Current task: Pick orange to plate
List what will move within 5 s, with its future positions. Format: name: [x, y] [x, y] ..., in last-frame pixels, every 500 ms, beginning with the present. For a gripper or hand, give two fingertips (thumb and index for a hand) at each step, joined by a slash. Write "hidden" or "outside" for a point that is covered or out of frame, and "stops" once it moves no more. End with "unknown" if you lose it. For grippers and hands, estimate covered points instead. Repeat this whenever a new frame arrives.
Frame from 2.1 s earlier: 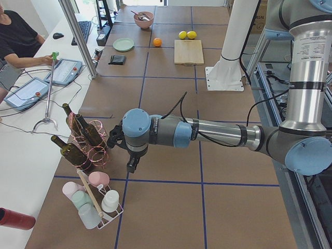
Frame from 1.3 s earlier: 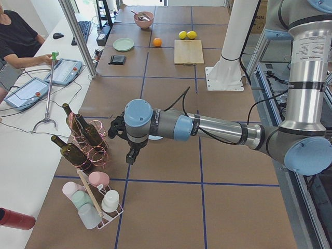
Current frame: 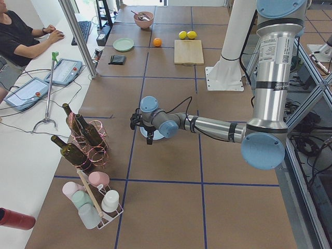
light blue plate: [154, 127] [154, 127] [154, 127] [154, 126] [155, 112] [158, 83] [164, 77] [168, 75] stops
human hand (person's left) on the right: [52, 32]/[57, 30] [53, 33]/[57, 31] [53, 34]/[58, 31] [53, 34]/[58, 31] [62, 32]/[66, 29] [82, 27]/[86, 26] stops
robot's left gripper: [151, 143]/[153, 130] [152, 143]/[154, 132] [153, 143]/[154, 134] [154, 142]/[155, 134] [156, 131]/[156, 131] [157, 95]/[157, 94] [166, 81]/[166, 80] [169, 84]/[169, 83] [165, 83]/[165, 74] [164, 82]/[164, 71] [164, 82]/[164, 71]
robot's right gripper: [161, 1]/outside [161, 1]/outside [161, 1]/outside [161, 2]/outside [161, 2]/outside [161, 2]/outside [161, 2]/outside [161, 2]/outside [158, 8]/[156, 5] [156, 19]/[156, 15] [157, 34]/[158, 30]

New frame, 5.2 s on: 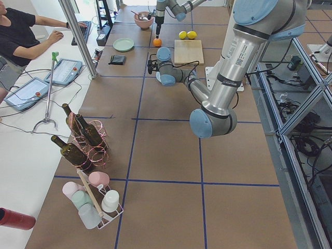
orange: [157, 42] [157, 42] [157, 42] [157, 42] [158, 47] [159, 52] [160, 57] [167, 66] [167, 69] [167, 72] [167, 73]
human hand (person's right) on the left: [59, 38]/[63, 34] [59, 38]/[63, 34] [59, 38]/[63, 34] [60, 38]/[64, 34] [60, 38]/[64, 34] [60, 38]/[64, 34] [60, 38]/[64, 34] [60, 38]/[64, 34] [60, 38]/[64, 34] [60, 38]/[64, 35] [57, 43]/[61, 41]
human hand (person's left) on the right: [83, 27]/[87, 26] [75, 33]/[79, 33] [74, 33]/[78, 32] [79, 27]/[83, 24] [79, 28]/[83, 25] [79, 28]/[83, 26] [79, 29]/[83, 26] [77, 30]/[81, 27] [66, 31]/[70, 28] [56, 32]/[59, 30] outside
robot's left gripper: [164, 82]/[164, 70] [164, 82]/[164, 71] [163, 82]/[163, 70] [163, 87]/[163, 74] [156, 104]/[158, 91] [147, 130]/[154, 117] [145, 142]/[153, 129] stops
robot's right gripper: [157, 38]/[158, 33] [157, 41]/[159, 37] [157, 43]/[158, 38] [157, 44]/[158, 39] [157, 45]/[158, 40] [154, 46]/[155, 42] [158, 59]/[161, 57] [166, 69]/[169, 66] [167, 74]/[169, 70] [166, 76]/[168, 71] [165, 76]/[167, 71]

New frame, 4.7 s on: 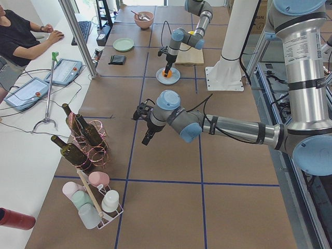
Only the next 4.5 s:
human hand (person's right) on the left: [60, 38]/[64, 35] [54, 47]/[58, 47] [49, 55]/[51, 58] [49, 56]/[52, 59] [50, 56]/[54, 59] [51, 56]/[55, 59] stops
robot's left gripper: [145, 143]/[153, 129] [145, 143]/[153, 129] [145, 142]/[153, 129] [145, 146]/[154, 132] [136, 162]/[146, 146] [145, 175]/[152, 157] [151, 178]/[157, 158] [146, 177]/[154, 159] [149, 182]/[155, 163] [151, 187]/[156, 167]
robot's right gripper: [165, 76]/[167, 71] [165, 75]/[168, 69] [170, 61]/[172, 56] [167, 38]/[169, 34] [163, 15]/[163, 11] [165, 3]/outside stops

